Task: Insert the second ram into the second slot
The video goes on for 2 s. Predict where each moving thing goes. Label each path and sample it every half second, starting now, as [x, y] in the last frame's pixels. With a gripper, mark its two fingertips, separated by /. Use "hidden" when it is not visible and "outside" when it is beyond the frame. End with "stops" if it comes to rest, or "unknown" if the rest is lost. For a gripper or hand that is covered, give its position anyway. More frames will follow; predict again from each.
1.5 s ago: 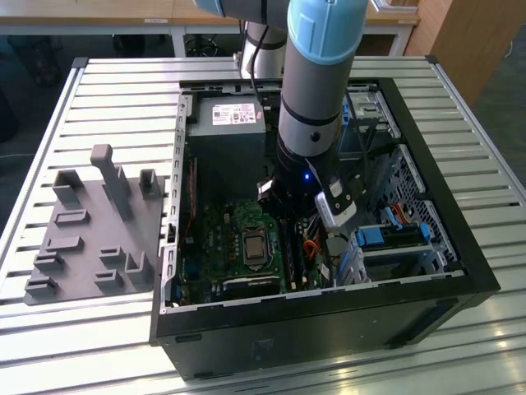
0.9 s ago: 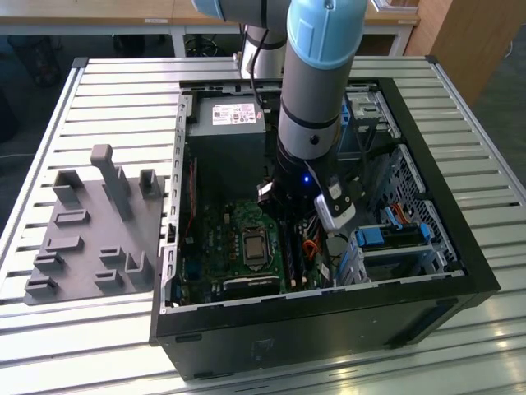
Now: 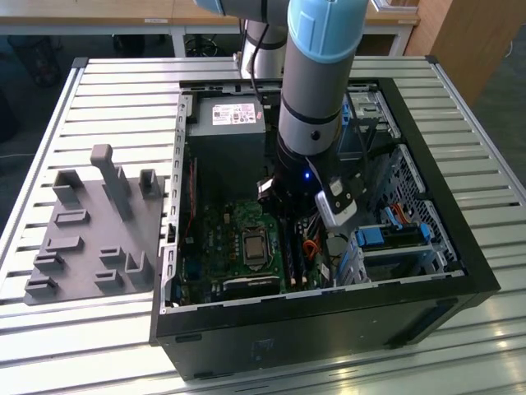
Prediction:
black robot gripper: [286, 237]/[291, 236] [287, 234]/[292, 233] [287, 230]/[292, 229] [288, 227]/[293, 226] [288, 223]/[293, 222]

